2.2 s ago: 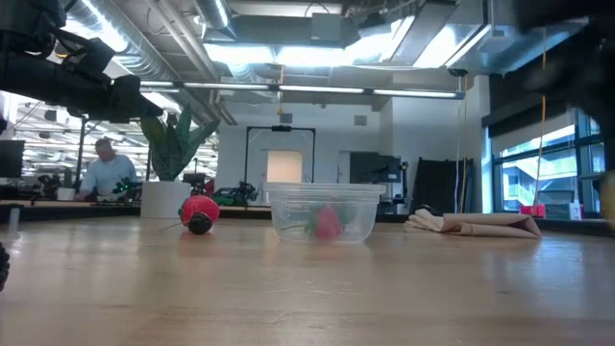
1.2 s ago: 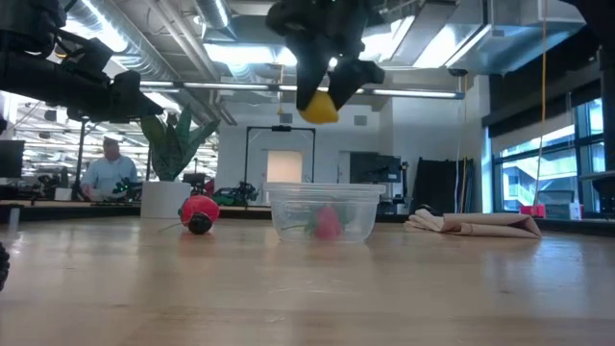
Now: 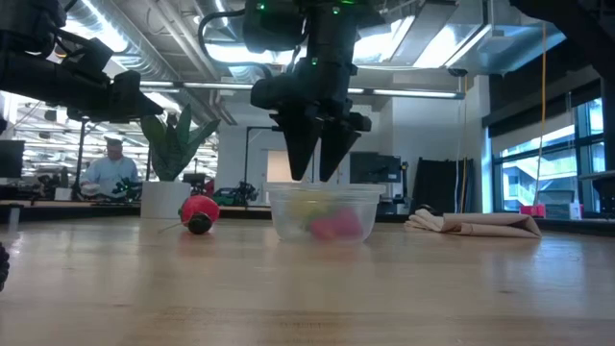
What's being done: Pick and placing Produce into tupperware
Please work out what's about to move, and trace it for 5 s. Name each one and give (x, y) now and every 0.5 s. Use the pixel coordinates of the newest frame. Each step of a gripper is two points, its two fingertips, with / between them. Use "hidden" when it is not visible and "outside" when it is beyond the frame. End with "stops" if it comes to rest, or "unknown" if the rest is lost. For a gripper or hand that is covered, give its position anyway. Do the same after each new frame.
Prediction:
robot's left gripper: (143, 115)/(161, 112) (143, 115)/(161, 112) (143, 115)/(161, 112) (146, 116)/(163, 110) (174, 107)/(169, 87) (200, 103)/(200, 88) (214, 135)/(208, 133) (204, 190)/(198, 189) (204, 203)/(200, 207) (214, 200)/(212, 204) (213, 202)/(210, 203)
robot's right gripper: (296, 180)/(323, 182) (299, 86)/(322, 92) (401, 66)/(421, 64) (443, 87)/(464, 93) (431, 73)/(446, 83) (429, 80)/(445, 88) stops

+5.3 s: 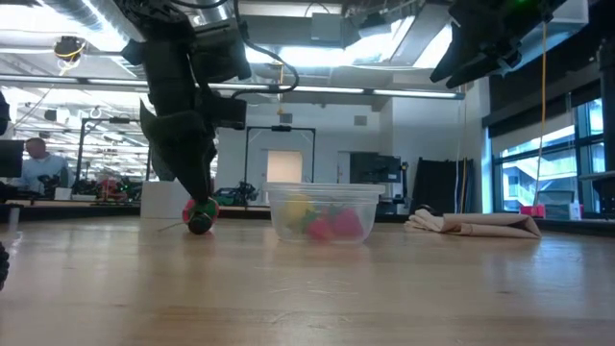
red toy strawberry: (201, 212) (200, 212) (200, 212) (232, 188) (272, 158) (312, 129) (324, 148) (329, 180) (328, 182) (336, 198) (341, 210)
robot's left gripper: (211, 203)/(207, 204) (208, 212)/(204, 216) (208, 226)/(201, 233) (209, 228)/(204, 233) (229, 210)/(226, 213) (322, 130)/(322, 122) (334, 180)/(333, 177) (332, 197)/(332, 197) (331, 198)/(332, 198) (330, 197)/(332, 199) (281, 155)/(274, 149)

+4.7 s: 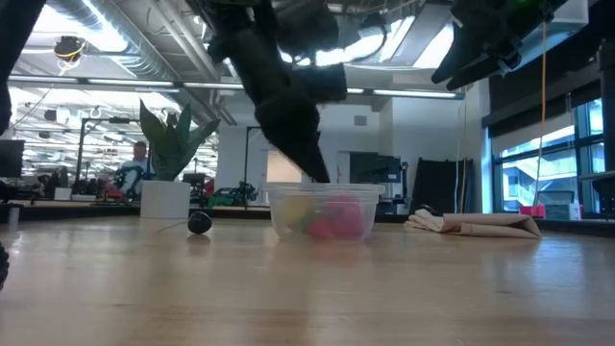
dark cherry with stem: (199, 223) (199, 223) (199, 223) (199, 223) (199, 223) (199, 223) (200, 223) (198, 223) (200, 222) (207, 215) (261, 205)
robot's left gripper: (327, 184)/(328, 184) (246, 159)/(240, 151) (212, 210)/(205, 208) (210, 221)/(206, 221) (212, 231)/(208, 236) (210, 232)/(206, 237) (202, 234)/(197, 239) (200, 235)/(195, 239) (199, 236)/(196, 238) (205, 235)/(203, 237) (295, 157)/(295, 155)

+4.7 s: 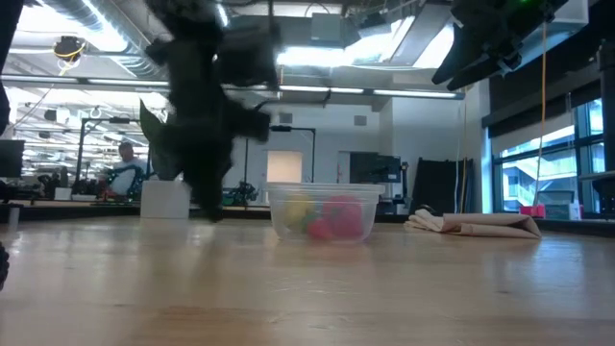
dark cherry with stem: (210, 210) (295, 202) hidden hidden hidden hidden hidden hidden hidden hidden hidden
robot's left gripper: (223, 219)/(221, 220) (326, 133)/(328, 129) (326, 142)/(327, 140) (223, 152)/(222, 148) (189, 150)/(180, 139) (142, 133)/(124, 108) (121, 109)/(111, 56) (49, 148)/(19, 100) outside (3, 243)/outside (3, 243)/outside
robot's right gripper: (432, 84)/(447, 91) (432, 84)/(447, 91) (432, 83)/(447, 91) (432, 83)/(446, 90) (426, 77)/(438, 83) (416, 64)/(430, 74) (415, 61)/(428, 75) stops

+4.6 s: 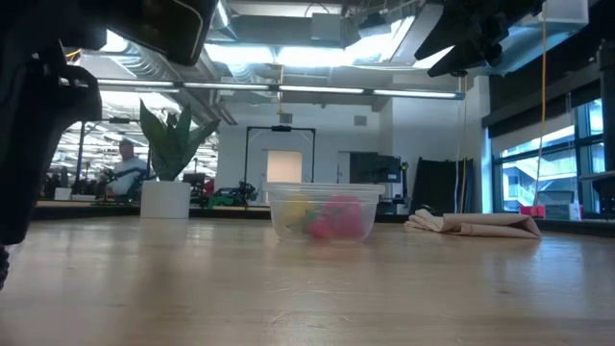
toy blackberry: (1, 265) hidden hidden hidden hidden (151, 177) (209, 175) (281, 173) (323, 180) (318, 199) (310, 209)
robot's left gripper: (3, 243)/outside (3, 244)/outside outside outside outside (125, 217)/(120, 214) (307, 132)/(313, 126) (332, 138)/(338, 133) (328, 195)/(336, 191) (325, 195)/(339, 188) (280, 78)/(288, 67)

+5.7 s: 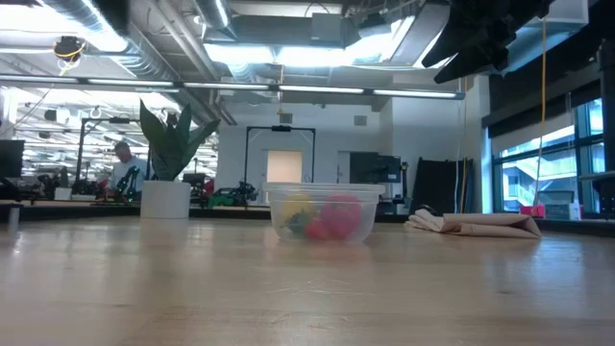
small pink toy fruit: hidden hidden hidden hidden hidden (3, 138) (202, 99) (309, 120) (320, 186) (318, 205) (319, 208)
robot's left gripper: (125, 36)/outside outside outside outside outside outside (271, 84)/(276, 74) (312, 94)/(317, 87) (318, 188)/(324, 185) (316, 198)/(327, 190) (318, 170)/(336, 155)
robot's right gripper: (422, 66)/(434, 83) (418, 61)/(431, 80) (414, 54)/(427, 75) (414, 54)/(427, 75) (414, 54)/(427, 75) (414, 54)/(427, 75) (414, 54)/(427, 75) (416, 57)/(429, 77) (418, 60)/(430, 79) stops

